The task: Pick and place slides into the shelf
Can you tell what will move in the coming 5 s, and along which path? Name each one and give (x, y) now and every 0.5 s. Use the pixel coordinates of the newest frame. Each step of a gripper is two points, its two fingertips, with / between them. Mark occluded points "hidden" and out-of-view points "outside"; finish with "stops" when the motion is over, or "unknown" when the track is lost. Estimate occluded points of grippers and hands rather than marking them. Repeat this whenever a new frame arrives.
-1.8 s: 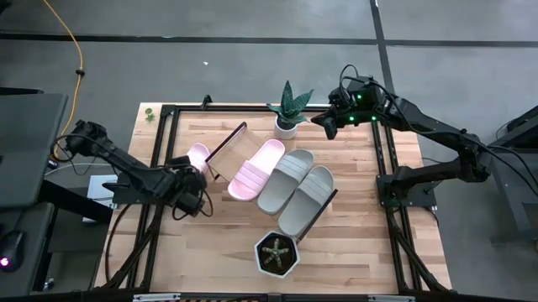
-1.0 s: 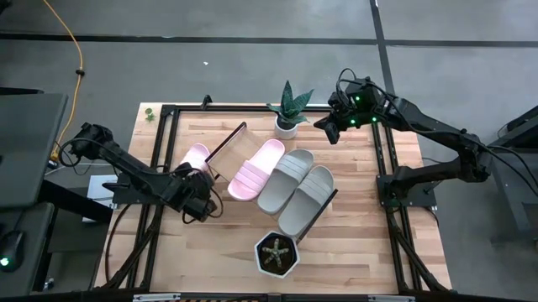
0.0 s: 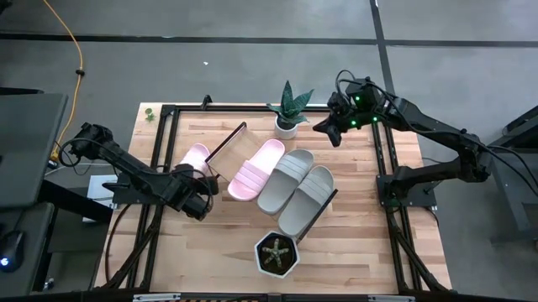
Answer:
robot's left gripper: (196, 184)/(204, 183) (198, 188)/(205, 187) (199, 186)/(206, 184) (192, 170)/(198, 168) (194, 162)/(199, 158) (193, 160)/(198, 155) (190, 160)/(195, 154) (191, 169)/(196, 164) (191, 175)/(196, 169) (191, 169)/(196, 163) (187, 171)/(192, 166)

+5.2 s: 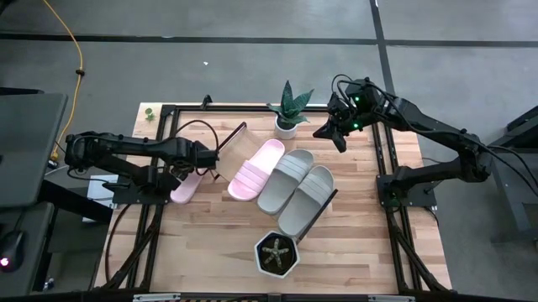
pink slide sandal: (189, 173) (189, 173) (190, 173) (191, 171) (192, 166) (192, 161) (192, 156) (194, 150) (197, 143) (199, 137) (199, 123)
robot's left gripper: (185, 171)/(189, 166) (187, 170)/(191, 164) (190, 170)/(194, 165) (191, 164)/(195, 159) (192, 157)/(193, 157) (194, 155)/(194, 155) (192, 147)/(192, 147) (191, 142)/(191, 142) (193, 139)/(193, 139) (195, 131)/(195, 131) (196, 119)/(196, 119)

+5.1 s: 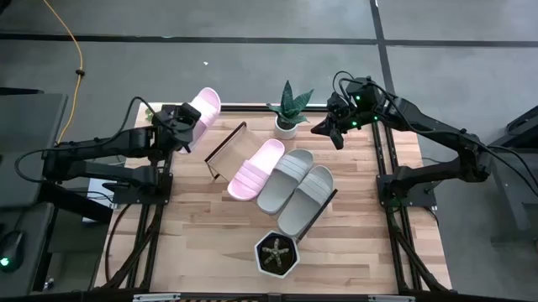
pink slide sandal: (198, 119) (198, 106) (212, 105) (229, 109) (239, 113) (241, 115) (244, 118) (247, 118) (248, 114) (264, 102) (284, 88)
robot's left gripper: (195, 115)/(195, 115) (194, 100)/(194, 100) (205, 98)/(205, 98) (225, 108)/(225, 108) (234, 110)/(234, 110) (237, 112)/(237, 112) (239, 114)/(239, 114) (243, 117)/(243, 117) (242, 115)/(242, 115) (240, 111)/(240, 111) (239, 107)/(240, 107)
robot's right gripper: (311, 132)/(311, 132) (310, 131)/(310, 130) (294, 115)/(294, 111) (282, 105)/(281, 104) (282, 103)/(281, 102) (279, 102)/(279, 102) (275, 103)/(275, 103) (271, 109)/(271, 108) (271, 105)/(271, 105) (289, 90)/(289, 89) (317, 78)/(317, 78)

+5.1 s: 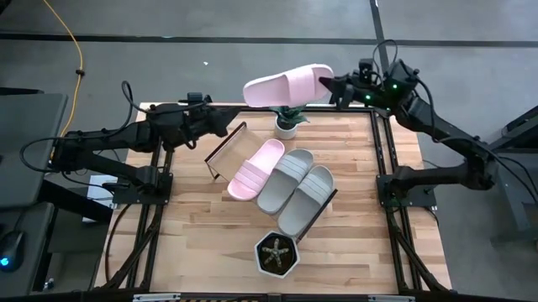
pink slide sandal: (288, 86) (290, 80) (294, 62) (287, 67) (281, 71) (278, 75) (279, 74) (280, 72) (277, 69) (276, 86) (268, 107)
robot's left gripper: (241, 108)/(241, 108) (240, 102)/(245, 104) (255, 94)/(260, 96) (260, 87)/(264, 92) (257, 81)/(261, 88) (262, 76)/(266, 84) (264, 79)/(265, 82) (264, 79)/(265, 81) (260, 75)/(261, 77) (261, 88)/(263, 91) (254, 104)/(255, 108)
robot's right gripper: (320, 78)/(320, 78) (322, 73)/(323, 73) (329, 60)/(329, 59) (325, 62)/(325, 62) (320, 65)/(320, 65) (316, 70)/(315, 70) (319, 67)/(318, 67) (318, 68)/(318, 67) (326, 66)/(326, 61) (349, 69)/(349, 60) (320, 87)/(318, 78)

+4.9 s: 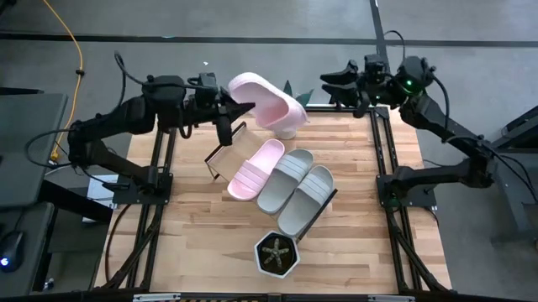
pink slide sandal: (268, 102) (270, 126) (274, 137) (273, 140) (272, 142) (277, 128) (281, 114) (286, 100) (278, 107) (282, 108) (271, 113)
robot's left gripper: (253, 99)/(254, 102) (257, 122)/(257, 125) (261, 132)/(262, 134) (261, 134)/(261, 137) (261, 135)/(261, 138) (261, 136)/(261, 139) (259, 122)/(262, 129) (254, 109)/(258, 116) (236, 102)/(239, 106) (226, 101)/(228, 103) (225, 108)/(226, 109)
robot's right gripper: (323, 86)/(321, 78) (308, 100)/(306, 90) (291, 119)/(287, 109) (280, 121)/(277, 110) (270, 128)/(267, 117) (268, 122)/(267, 117) (268, 110)/(268, 107) (291, 78)/(292, 75) (286, 80)/(286, 78) (298, 81)/(298, 80) (294, 89)/(294, 90)

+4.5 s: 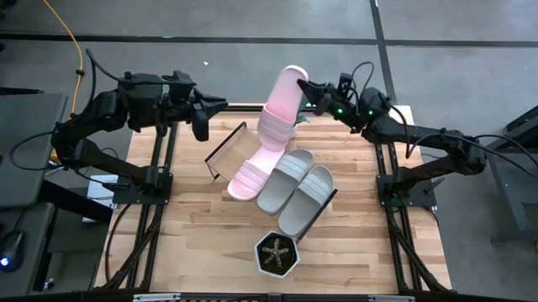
pink slide sandal: (282, 108) (271, 113) (261, 119) (250, 125) (244, 134) (243, 141) (241, 144) (239, 144) (239, 143) stops
robot's left gripper: (226, 101)/(228, 103) (225, 108)/(226, 109) (225, 111)/(225, 111) (217, 119)/(218, 119) (209, 119)/(209, 119) stops
robot's right gripper: (298, 81)/(298, 80) (294, 89)/(294, 90) (278, 96)/(278, 96) (267, 101)/(268, 101) (263, 113)/(265, 113) (265, 116)/(266, 117) (260, 121)/(261, 122) (258, 121)/(259, 122) (256, 120)/(257, 120) (252, 120)/(253, 121) (250, 120)/(251, 120)

